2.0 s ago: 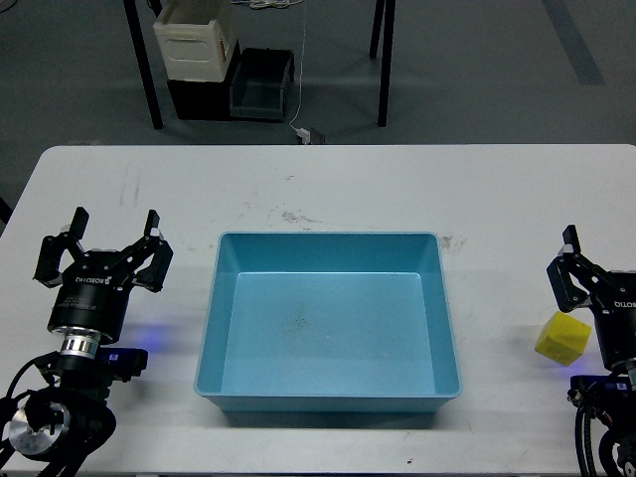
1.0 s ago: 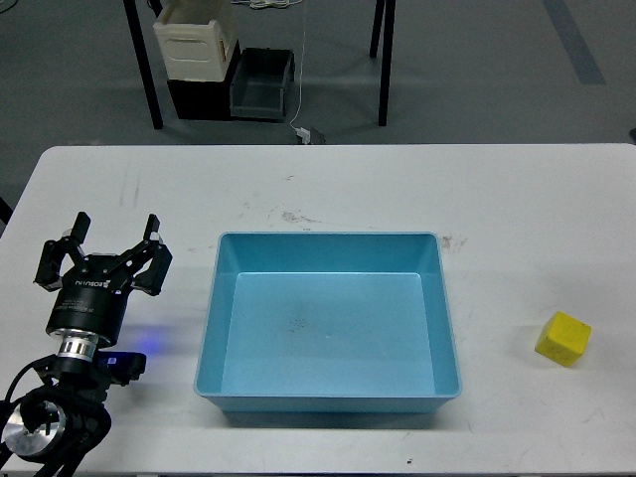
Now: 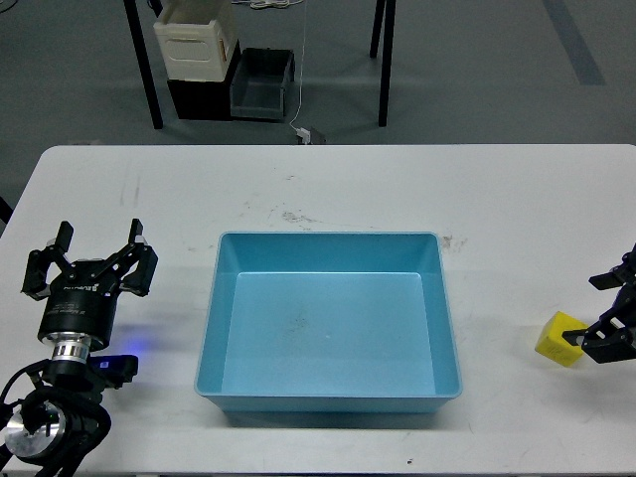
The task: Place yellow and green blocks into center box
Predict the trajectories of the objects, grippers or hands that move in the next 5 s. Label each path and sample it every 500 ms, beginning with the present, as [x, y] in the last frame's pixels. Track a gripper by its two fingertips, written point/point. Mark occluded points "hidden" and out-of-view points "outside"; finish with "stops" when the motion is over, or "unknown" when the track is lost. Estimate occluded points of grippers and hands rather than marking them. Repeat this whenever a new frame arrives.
yellow block: [562, 339] [562, 339] [562, 338] [535, 240] [408, 228] [369, 300] [359, 322] stops
robot's left gripper: [75, 223]/[140, 221] [73, 228]/[137, 226] [73, 234]/[136, 231] [72, 232]/[135, 229] [43, 224]/[109, 218] outside/[32, 196] outside outside [27, 283]/outside [71, 311]/[33, 275] [100, 317]/[66, 280]
robot's right gripper: [570, 338]/[595, 288] [575, 357]/[599, 310] [547, 355]/[560, 329] [536, 260]/[537, 257] [392, 225]/[393, 221] [350, 328]/[357, 278] [306, 279]/[329, 235] [348, 97]/[370, 96] [534, 146]/[527, 171] [605, 166]/[587, 196] [608, 172]/[591, 203]

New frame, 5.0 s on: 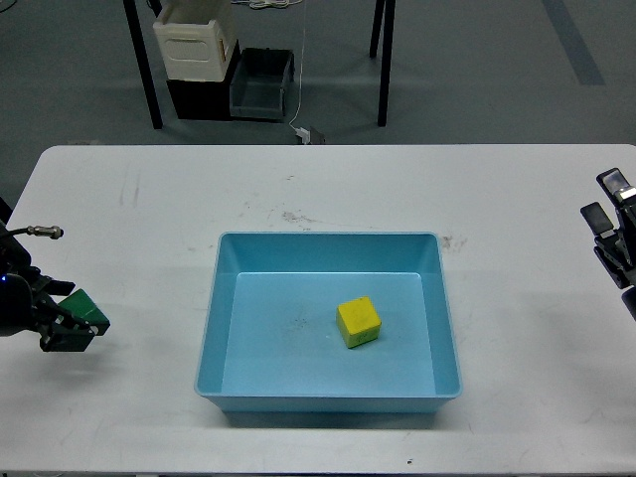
green block: [81, 315] [84, 325] [40, 356] [37, 357] [34, 359] [34, 358] [35, 358] [43, 285] [169, 233] [279, 276] [289, 336]
robot's left gripper: [99, 317]/[65, 280] [104, 326]/[76, 296] [103, 320]/[73, 288] [69, 335]/[35, 300] [38, 364]/[3, 332] [49, 359]/[19, 332] [44, 359]/[25, 342] [52, 299]/[37, 287] [195, 227]/[182, 213] [294, 287]/[289, 263] [296, 340]/[287, 284]
robot's right gripper: [608, 172]/[591, 203] [614, 176]/[595, 207] [615, 180]/[596, 212] [607, 187]/[588, 219] [605, 188]/[585, 220] [607, 190]/[588, 222] [610, 190]/[591, 222] [611, 192]/[592, 224] [606, 193]/[587, 225] [602, 196]/[582, 229] [607, 195]/[587, 227]

